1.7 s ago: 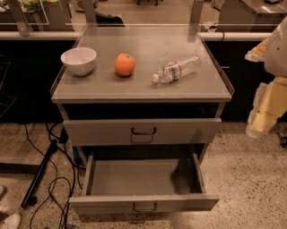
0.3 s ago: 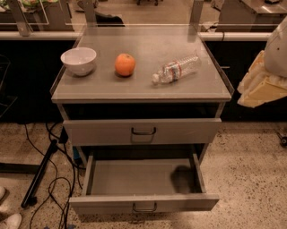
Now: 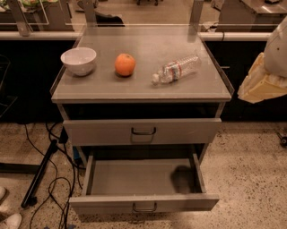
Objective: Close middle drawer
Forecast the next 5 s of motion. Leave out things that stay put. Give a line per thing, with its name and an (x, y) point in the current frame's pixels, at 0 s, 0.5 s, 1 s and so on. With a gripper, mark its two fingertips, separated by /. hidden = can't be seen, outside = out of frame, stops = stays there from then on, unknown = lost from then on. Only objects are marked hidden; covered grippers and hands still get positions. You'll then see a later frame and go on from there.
robot gripper: (240, 97)/(239, 92) (241, 101)/(240, 95) (242, 113)/(241, 107) (241, 132)/(240, 125) (239, 149)/(238, 143) (238, 162)/(237, 156) (237, 168)/(237, 162) (234, 176)/(234, 170) (221, 193)/(222, 188) (210, 201)/(211, 196) (207, 204)/(208, 199)

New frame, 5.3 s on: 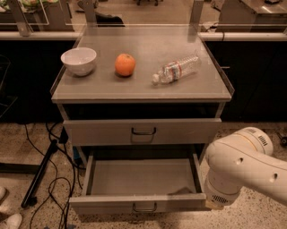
gray drawer with metal handle: (143, 181) (143, 181) (143, 181) (143, 181) (143, 181) (143, 181) (143, 181) (143, 179) (143, 175) (143, 174) (143, 170)
robot gripper: (207, 205)/(208, 200) (200, 215)/(201, 210) (193, 217)/(194, 212) (188, 216)/(188, 211) (186, 215)/(186, 210) (185, 214)/(185, 210) (183, 212)/(183, 208) (181, 208)/(181, 204) (179, 202)/(180, 198) (179, 198)/(179, 194) (176, 185)/(177, 182)

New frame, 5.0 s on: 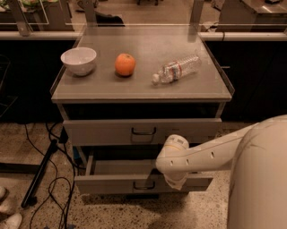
gray drawer with metal handle: (143, 170) (143, 170) (143, 170) (143, 170) (143, 170) (143, 168) (143, 162) stops
robot gripper: (176, 185)/(177, 182) (177, 186)/(177, 183) (175, 190)/(175, 186) (175, 190)/(176, 186) (175, 191)/(175, 186) (171, 207)/(177, 175) (168, 212)/(177, 165) (171, 204)/(176, 175) (174, 189)/(174, 185) (169, 183)/(169, 180) (164, 178)/(164, 174)

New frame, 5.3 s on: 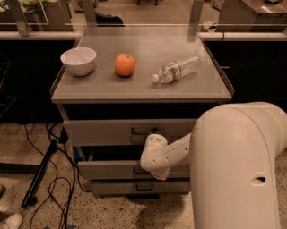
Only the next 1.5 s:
robot gripper: (161, 174)/(161, 171) (161, 174)/(161, 171) (161, 174)/(161, 171) (157, 191)/(162, 161)

